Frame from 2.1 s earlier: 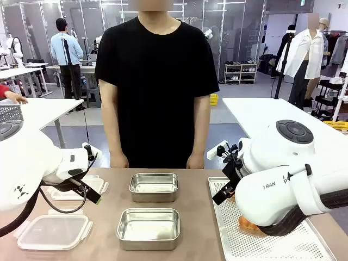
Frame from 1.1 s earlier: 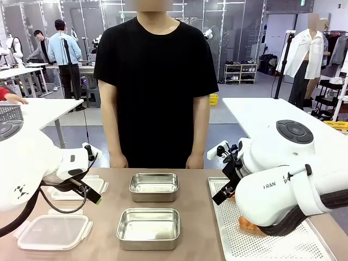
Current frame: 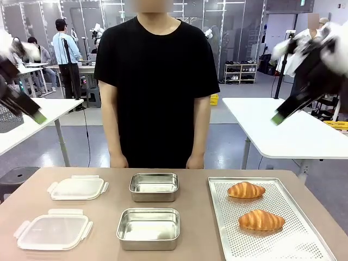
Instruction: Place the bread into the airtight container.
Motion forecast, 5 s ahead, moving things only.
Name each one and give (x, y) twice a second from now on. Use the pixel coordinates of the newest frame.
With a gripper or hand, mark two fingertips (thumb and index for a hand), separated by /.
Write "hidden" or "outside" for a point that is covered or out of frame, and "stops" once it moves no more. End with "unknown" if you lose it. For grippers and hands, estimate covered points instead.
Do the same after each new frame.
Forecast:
robot's left gripper: (47, 126)/(27, 116) outside outside outside stops
robot's right gripper: (297, 109)/(275, 121) outside outside outside outside outside outside outside outside (301, 94)/(302, 120) (277, 145)/(287, 169)

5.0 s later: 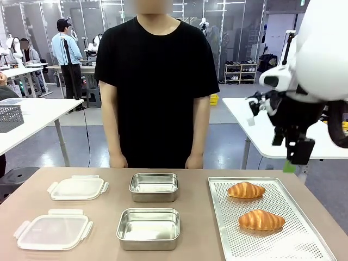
large croissant: (262, 220) (262, 220) (262, 220) (262, 220) (262, 220) (262, 220) (262, 220) (261, 213) (260, 189) (218, 191) (182, 199)
robot's right gripper: (277, 145)/(287, 169) (263, 174)/(271, 197) (260, 192)/(266, 215) (259, 200)/(265, 222) (256, 202)/(262, 224) (254, 207)/(260, 229) (256, 215)/(260, 229) (255, 213)/(257, 224) (253, 188)/(256, 199) (214, 186)/(215, 198) (172, 197)/(171, 210)

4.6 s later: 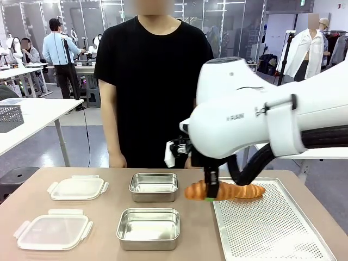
large croissant: (210, 191) (175, 201) (147, 210) (148, 214) (148, 216) (149, 228) stops
hand on the left: (126, 170)/(121, 177) (126, 170)/(121, 177) (126, 170)/(121, 177) (126, 170)/(121, 177) (126, 170)/(122, 177) (127, 170)/(122, 177) (127, 170)/(123, 177) (129, 170)/(124, 177) (132, 168)/(128, 175) (136, 166)/(132, 172) (129, 167)/(124, 173)
hand on the right: (185, 170)/(190, 177) (186, 170)/(190, 177) (186, 170)/(190, 177) (186, 170)/(190, 177) (187, 170)/(191, 177) (187, 170)/(191, 177) (187, 170)/(192, 177) (189, 170)/(193, 177) (191, 170)/(196, 177) (196, 170)/(200, 177) (202, 171)/(207, 178)
robot's right gripper: (206, 189)/(207, 201) (164, 199)/(163, 213) (145, 207)/(143, 221) (147, 210)/(144, 224) (148, 206)/(144, 225) (150, 203)/(145, 224) (150, 201)/(145, 224) (150, 202)/(145, 224) (151, 200)/(146, 222) (199, 163)/(192, 183) (280, 139)/(266, 154)

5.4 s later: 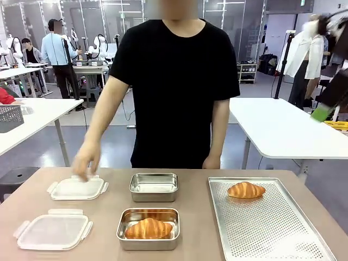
large translucent plastic lid: (53, 231) (57, 228) (99, 212) (151, 200) (148, 223) stops
hand on the left: (94, 172)/(84, 181) (76, 197)/(69, 203) (101, 195)/(96, 203) (131, 200)/(126, 211) (123, 223)/(114, 235) (126, 223)/(117, 237) (137, 215)/(131, 234) (141, 208)/(150, 239) (137, 223)/(141, 245) (129, 226)/(128, 240) (112, 184)/(109, 195)
hand on the right: (203, 171)/(208, 177) (193, 165)/(196, 171) (184, 176)/(186, 182) (177, 201)/(182, 209) (177, 229)/(182, 236) (171, 225)/(175, 237) (149, 204)/(155, 231) (156, 208)/(140, 237) (161, 223)/(155, 246) (175, 221)/(180, 237) (219, 162)/(229, 170)
robot's right gripper: (342, 104)/(318, 116) (342, 101)/(319, 113) (275, 139)/(264, 155) (232, 143)/(227, 158) (296, 119)/(285, 129) outside outside outside stops

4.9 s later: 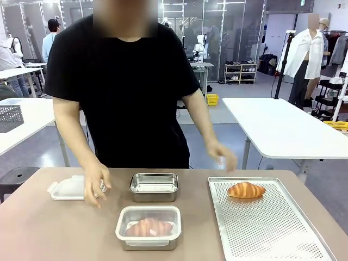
hand on the left: (109, 188)/(105, 199) (123, 169)/(125, 177) (135, 160)/(136, 165) (134, 154)/(132, 159) (132, 160)/(129, 166) (118, 162)/(115, 168) (115, 162)/(113, 168) (125, 163)/(123, 169) (131, 164)/(129, 170) stops
hand on the right: (219, 162)/(229, 170) outside (201, 168)/(205, 174) (205, 169)/(208, 176) (189, 167)/(191, 174) (178, 166)/(181, 173) (180, 166)/(184, 173) (186, 166)/(189, 172) stops
robot's right gripper: outside outside outside outside (307, 121)/(311, 143) (272, 136)/(279, 156) (254, 163)/(262, 180) (249, 169)/(255, 186) (248, 169)/(255, 186) (247, 171)/(254, 189) (244, 178)/(251, 194)

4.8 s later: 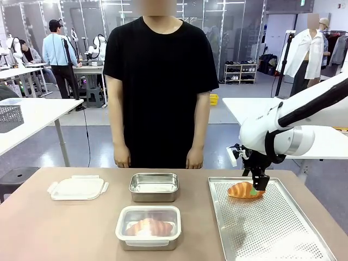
small croissant: (246, 190) (246, 190) (246, 190) (246, 190) (247, 190) (248, 187) (241, 183) (216, 174) (190, 166) (168, 164) (155, 169)
robot's right gripper: (245, 177)/(252, 193) (243, 177)/(250, 193) (243, 179)/(249, 194) (241, 185)/(247, 199) (242, 189)/(247, 199) (244, 187)/(248, 196) (242, 183)/(244, 191) (219, 165)/(222, 172) (188, 162)/(190, 170) (163, 162)/(163, 169) (154, 172)/(153, 179)

